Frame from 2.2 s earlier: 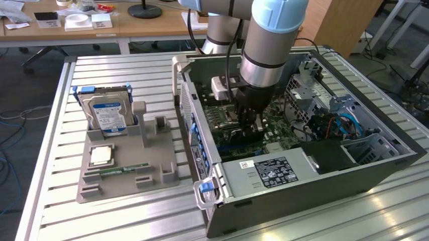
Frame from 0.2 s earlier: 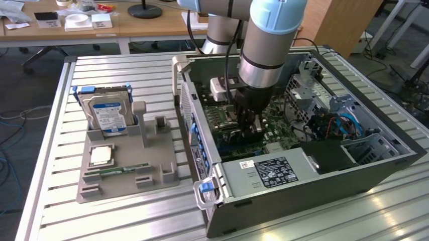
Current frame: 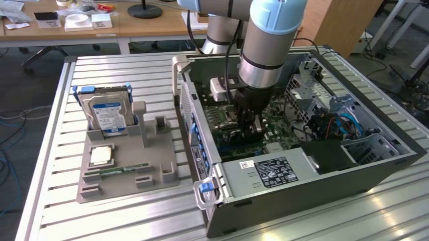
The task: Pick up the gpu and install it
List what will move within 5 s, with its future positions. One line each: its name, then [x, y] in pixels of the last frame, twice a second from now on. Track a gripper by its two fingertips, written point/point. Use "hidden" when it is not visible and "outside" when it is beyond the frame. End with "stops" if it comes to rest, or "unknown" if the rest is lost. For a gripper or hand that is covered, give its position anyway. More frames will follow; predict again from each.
gripper: [239, 132]/[242, 138] [239, 132]/[242, 138] [239, 132]/[242, 138] [239, 130]/[242, 139] [238, 127]/[244, 142] [237, 126]/[244, 143] [238, 125]/[245, 142] [238, 122]/[246, 139] [239, 120]/[246, 137] [240, 117]/[247, 134] [240, 115]/[248, 132]

